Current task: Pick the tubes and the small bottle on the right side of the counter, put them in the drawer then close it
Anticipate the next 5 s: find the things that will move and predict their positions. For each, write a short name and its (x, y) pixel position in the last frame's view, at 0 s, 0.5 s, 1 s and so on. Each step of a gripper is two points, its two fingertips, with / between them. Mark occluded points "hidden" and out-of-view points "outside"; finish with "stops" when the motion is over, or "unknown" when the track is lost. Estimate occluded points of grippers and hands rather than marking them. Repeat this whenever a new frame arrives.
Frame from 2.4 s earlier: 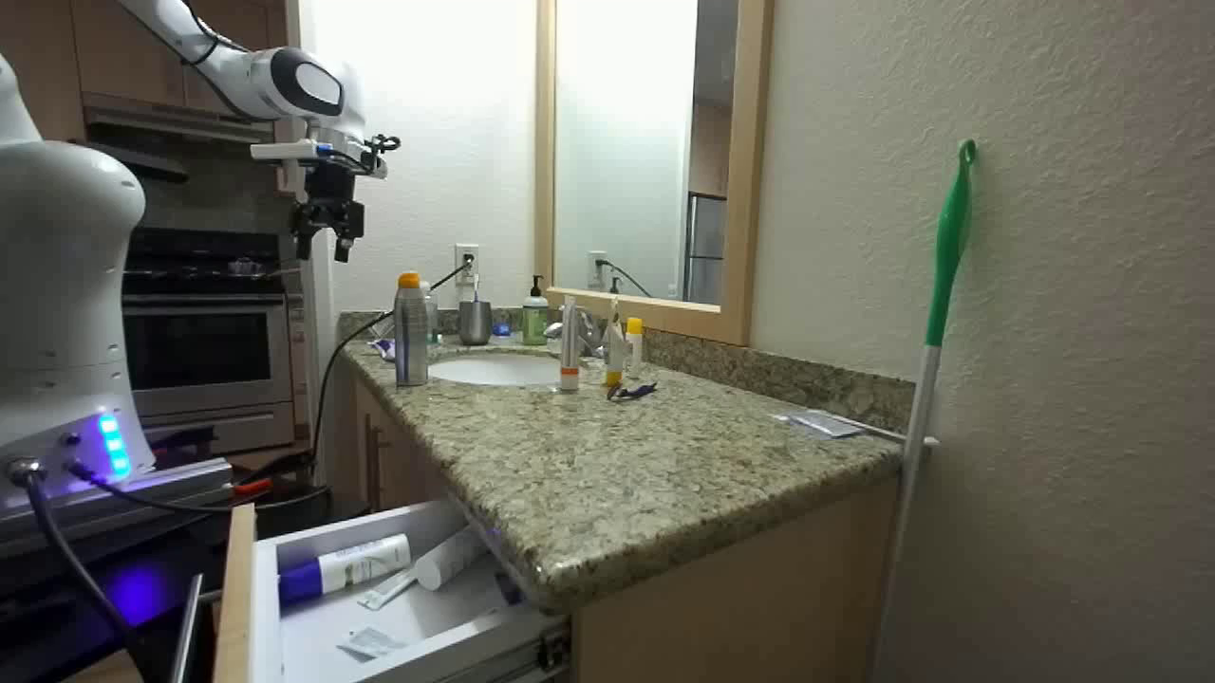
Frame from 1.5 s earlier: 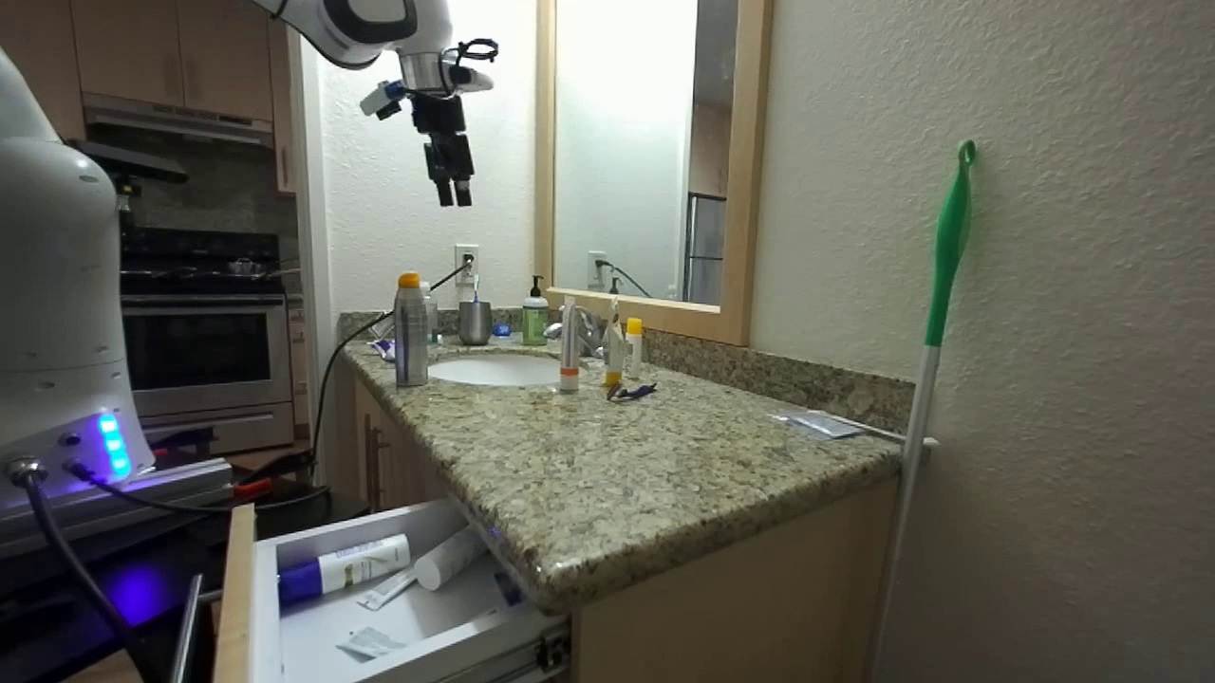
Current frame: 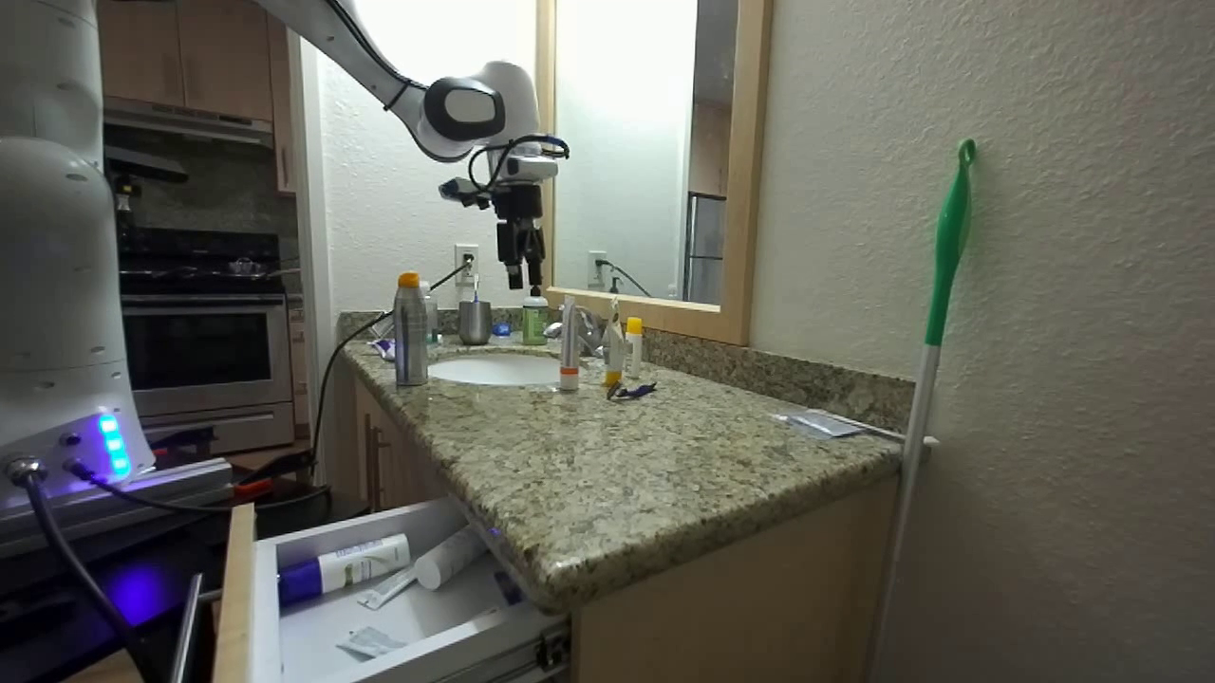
white tube with orange stripe: (570, 347) (570, 347) (570, 347) (570, 347) (569, 347) (567, 347) (558, 341) (532, 295) (485, 302) (420, 357) (355, 412)
gripper: (519, 290)/(534, 287) (533, 295)/(561, 287) (536, 300)/(567, 291) (539, 307)/(572, 298) (540, 319)/(573, 312) (546, 326)/(569, 321) (557, 326)/(562, 325) (538, 292)/(542, 293) (496, 208)/(498, 210) (384, 270)/(389, 270) (364, 375)/(371, 374)

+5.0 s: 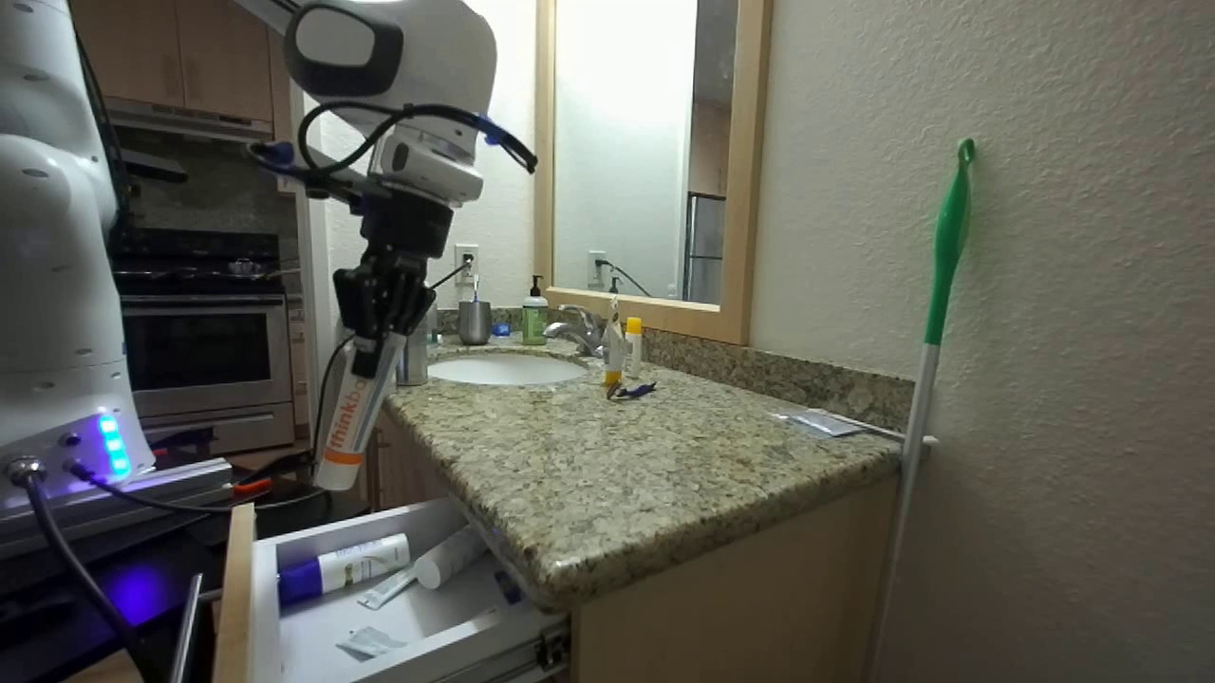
white tube with orange stripe: (355, 412) (336, 483) (321, 499) (368, 477) (364, 419) (275, 346) (148, 207) (302, 194) (410, 230) (472, 269) (438, 294)
gripper: (364, 375)/(371, 374) (359, 460)/(368, 458) (347, 457)/(358, 456) (376, 449)/(386, 448) (388, 384)/(396, 382) (276, 312)/(288, 313) (154, 156)/(175, 159) (258, 89)/(281, 89) (505, 265)/(517, 263) (449, 200)/(460, 199) (393, 203)/(403, 205)

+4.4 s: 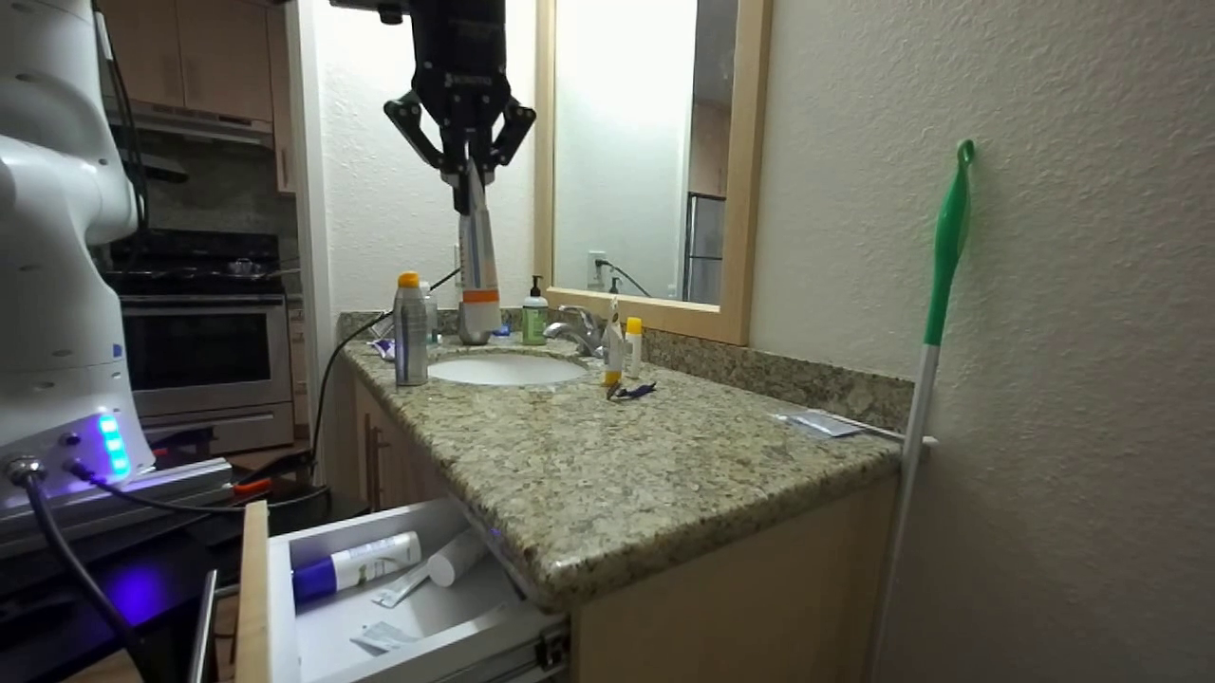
white tube with orange stripe: (478, 264) (445, 289) (411, 315) (383, 361) (365, 411) (360, 448) (410, 561) (418, 582) stops
gripper: (464, 214)/(475, 213) (401, 201)/(411, 202) (370, 235)/(380, 238) (384, 320)/(394, 322) (365, 359)/(376, 362) (355, 396)/(366, 399) (369, 409)/(417, 419) (400, 348)/(468, 351) (511, 215)/(555, 203) (523, 237)/(572, 226) (558, 253)/(607, 242)

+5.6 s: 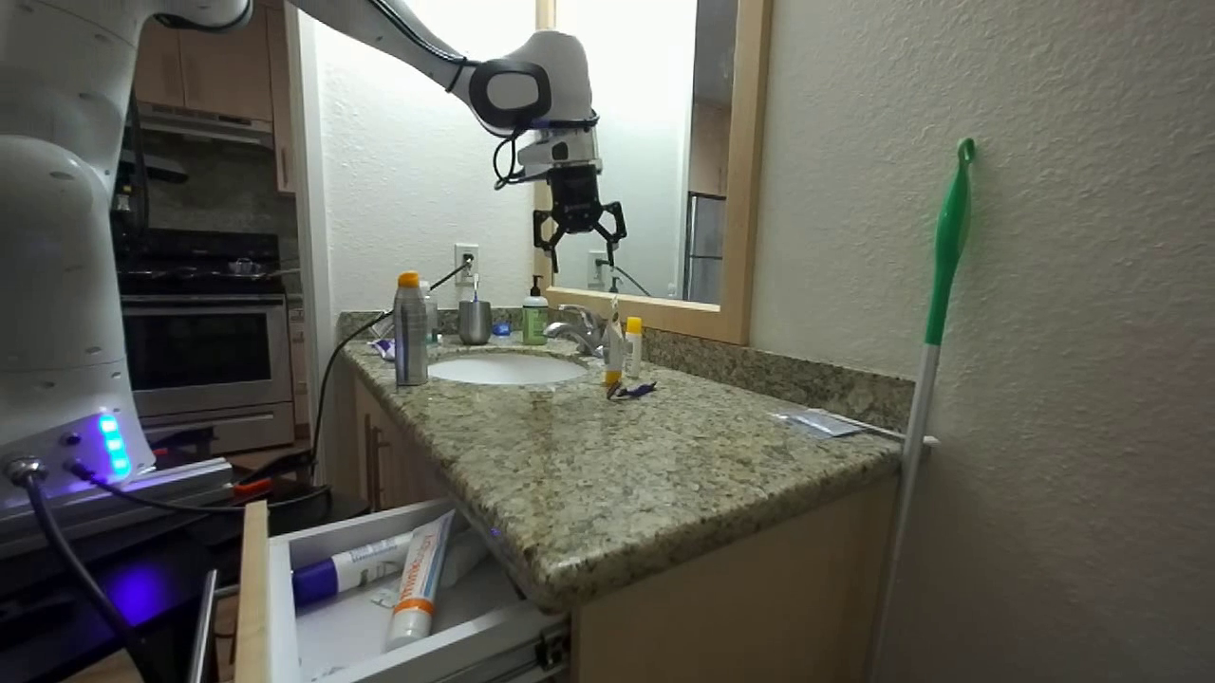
white tube with yellow cap: (613, 347) (613, 347) (613, 347) (613, 347) (617, 347) (600, 316) (534, 299) (435, 307) (381, 339) (407, 394) (430, 446)
gripper: (558, 274)/(608, 267) (592, 294)/(638, 284) (597, 307)/(640, 298) (609, 313)/(629, 310) (610, 313)/(612, 313) (610, 268)/(612, 268) (534, 252)/(535, 253) (444, 243)/(446, 245) (397, 274)/(399, 275) (404, 328)/(406, 329) (437, 382)/(439, 383)

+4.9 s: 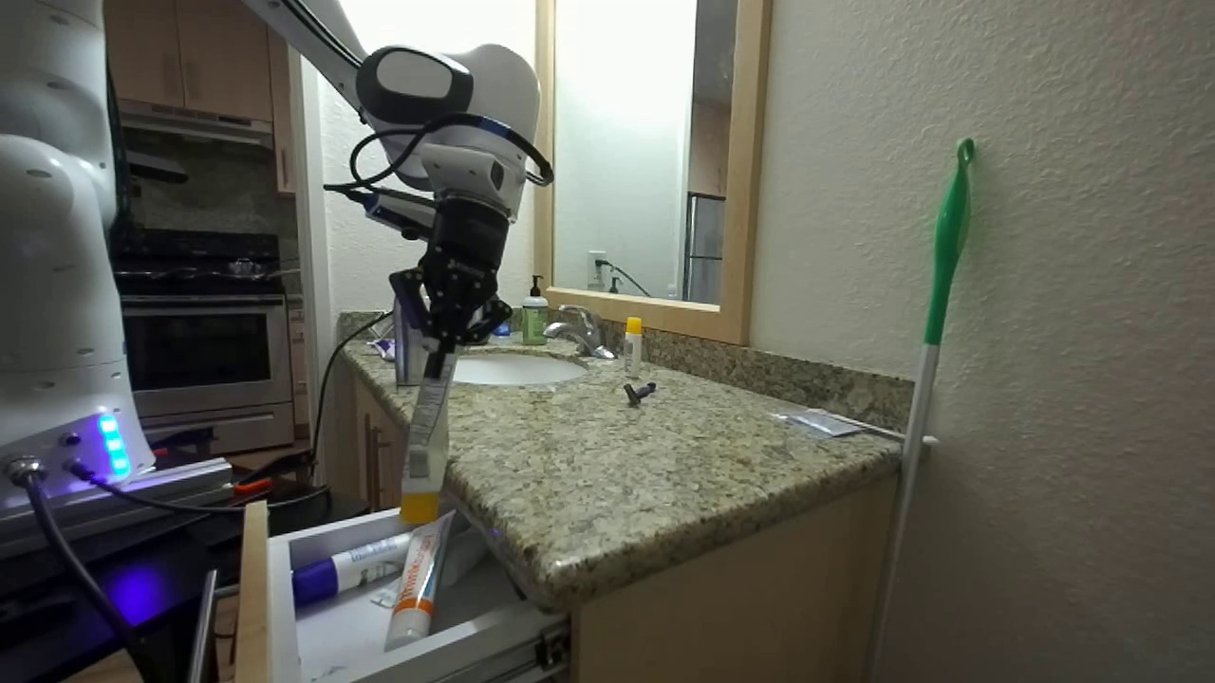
white tube with yellow cap: (429, 442) (432, 458) (410, 466) (392, 489) (340, 607) stops
gripper: (435, 377)/(438, 377) (442, 394)/(445, 395) (421, 394)/(423, 394) (404, 391)/(409, 393) (378, 373)/(428, 394) (440, 268)/(506, 288) (527, 230)/(577, 229) (555, 250)/(601, 242) (567, 269)/(609, 258) (593, 299)/(633, 287) (617, 313)/(653, 297)

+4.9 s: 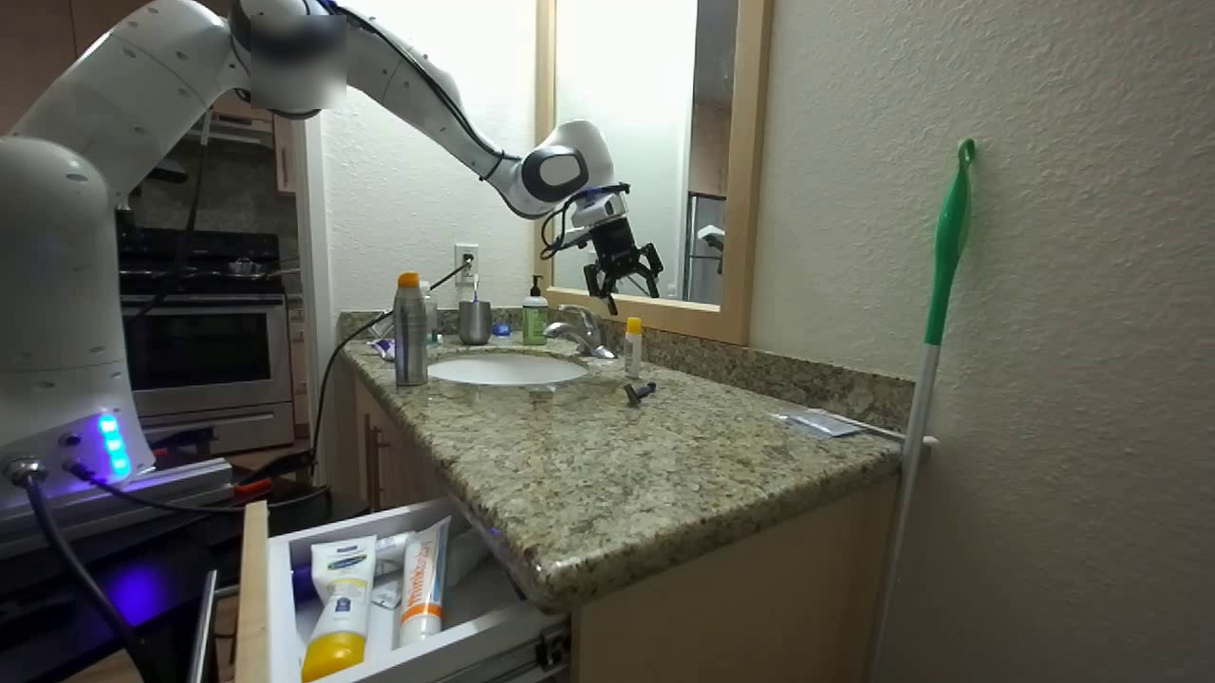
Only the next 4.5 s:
small white bottle with yellow cap: (632, 345) (632, 345) (632, 345) (631, 346) (626, 347) (633, 338) (622, 310) (576, 298) (551, 299) (506, 336)
gripper: (616, 315)/(652, 299) (610, 323)/(647, 309) (601, 330)/(638, 319) (601, 336)/(633, 327) (613, 339)/(625, 336) (620, 336)/(632, 333) (626, 282)/(640, 284) (556, 277)/(571, 286) (537, 272)/(553, 280) (518, 297)/(533, 309)

